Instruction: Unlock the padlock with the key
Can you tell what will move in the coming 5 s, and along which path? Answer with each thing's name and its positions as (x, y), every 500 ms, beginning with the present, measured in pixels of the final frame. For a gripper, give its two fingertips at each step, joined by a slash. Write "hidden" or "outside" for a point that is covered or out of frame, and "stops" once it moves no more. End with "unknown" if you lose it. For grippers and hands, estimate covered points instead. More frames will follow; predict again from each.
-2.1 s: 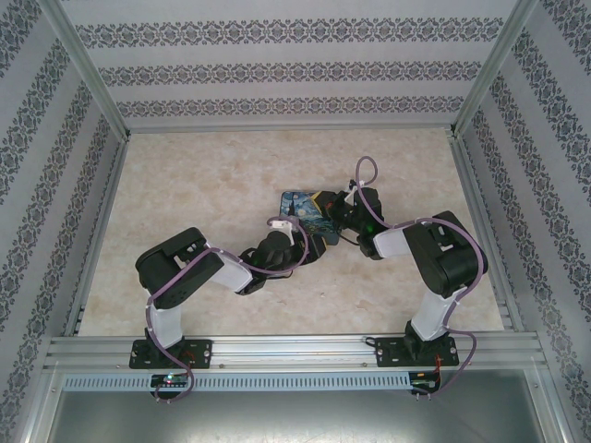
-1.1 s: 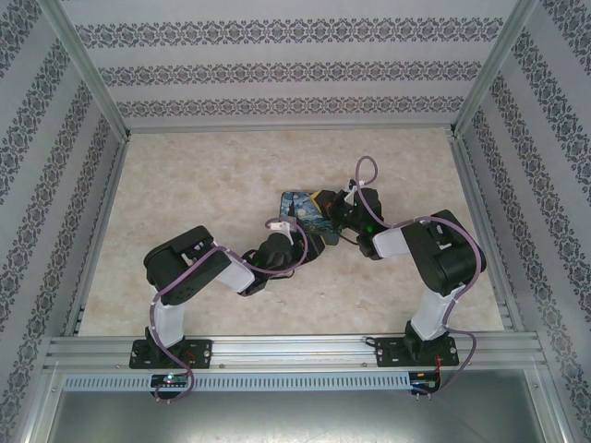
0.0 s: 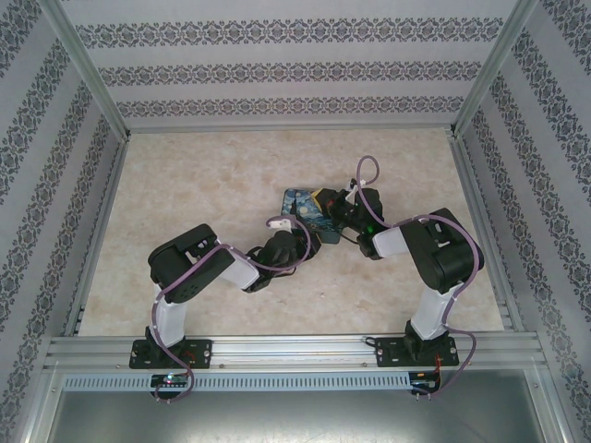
robot's left gripper: (312, 242)/(318, 240) (315, 240)/(317, 240) (304, 238)/(305, 237) (307, 236)/(308, 235) (310, 232)/(311, 230) stops
robot's right gripper: (314, 195)/(314, 195) (313, 195)/(313, 195) (324, 213)/(324, 213) (325, 246)/(325, 246) (327, 246)/(327, 246) (323, 241)/(323, 241) (320, 236)/(320, 236) stops

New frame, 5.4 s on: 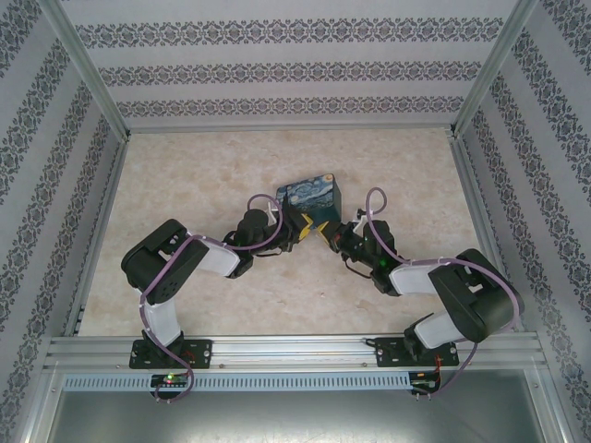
Starry Night tin box: (308, 204) (306, 201) (304, 198) (301, 195) (300, 196) (300, 195) (297, 195) (295, 197) (297, 202) (300, 205) (301, 206)
small silver key: (316, 231) (315, 226) (314, 222) (313, 220) (314, 219) (314, 217) (311, 219) (311, 225) (314, 232) (315, 236) (316, 238)
robot's left gripper: (312, 224)/(312, 223) (312, 219)/(312, 217) (311, 216)/(311, 215) (306, 214)/(307, 212) (309, 215)/(309, 213) (309, 215)/(309, 213) (305, 212)/(306, 210) (305, 215)/(305, 214) (309, 227)/(310, 226) (309, 230)/(310, 228) (309, 236)/(310, 235)
robot's right gripper: (319, 227)/(319, 228) (321, 220)/(322, 221) (318, 218)/(318, 218) (314, 216)/(314, 216) (317, 214)/(317, 214) (315, 212)/(315, 213) (308, 208)/(308, 208) (306, 206)/(307, 214) (318, 217)/(319, 239) (331, 205)/(339, 223) (323, 224)/(350, 227)

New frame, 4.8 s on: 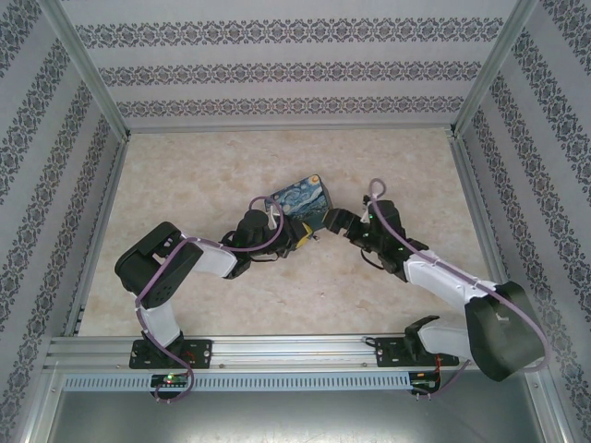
robot's right gripper: (327, 217)/(348, 228) (316, 233)/(346, 228) (316, 228)/(346, 222) (320, 242)/(345, 234) (321, 247)/(338, 240) (320, 243)/(332, 237) (319, 239)/(330, 235) (318, 237)/(328, 231) (318, 234)/(324, 230) (318, 233)/(319, 233) (321, 233)/(326, 231)

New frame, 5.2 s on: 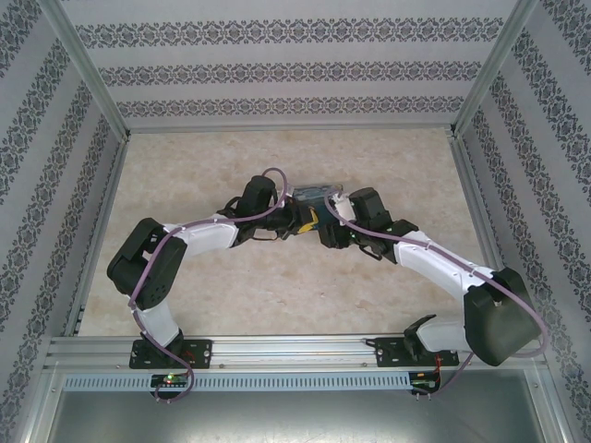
small blue padlock: (315, 225) (311, 235) hidden hidden hidden hidden hidden hidden (308, 236) (307, 245) hidden
small silver key: hidden (317, 244) hidden hidden hidden hidden hidden hidden (313, 243) (312, 254) (308, 258)
robot's left gripper: (316, 224)/(317, 222) (313, 234)/(314, 232) (310, 234)/(311, 232) (309, 233)/(311, 231) (309, 233)/(311, 231) (309, 232)/(310, 231) (308, 231)/(310, 230) (309, 229)/(310, 228) (307, 230)/(308, 229) (296, 245)/(308, 235) (284, 233)/(301, 221)
robot's right gripper: (321, 233)/(330, 229) (312, 224)/(323, 219) (309, 235)/(321, 227) (310, 245)/(321, 236) (309, 245)/(319, 237) (309, 239)/(314, 235) (309, 238)/(313, 235) (310, 236)/(315, 234) (317, 226)/(336, 222) (310, 234)/(330, 233) (304, 242)/(324, 242)

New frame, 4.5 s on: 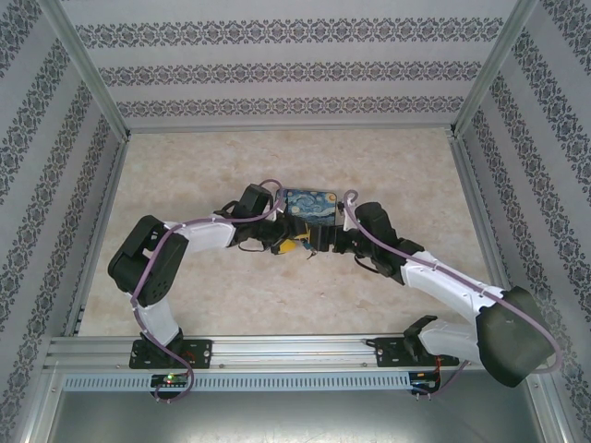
small blue padlock: (307, 246) hidden (308, 238) (309, 238) (309, 239) (309, 239) hidden hidden hidden hidden (321, 235)
robot's left gripper: (296, 245)/(308, 235) (284, 233)/(301, 220) (268, 219)/(288, 206) (263, 212)/(285, 201) (260, 211)/(282, 200) (258, 211)/(280, 200) (256, 208)/(279, 198) (261, 210)/(288, 209) (262, 215)/(289, 215) stops
robot's right gripper: (310, 234)/(330, 233) (304, 242)/(324, 242) (305, 222)/(324, 223) (308, 238)/(320, 238) (305, 242)/(317, 242) (305, 240)/(313, 240) (311, 239)/(312, 239) (318, 239)/(319, 239) (320, 239)/(325, 240) (324, 236)/(334, 238) (321, 238)/(328, 240)

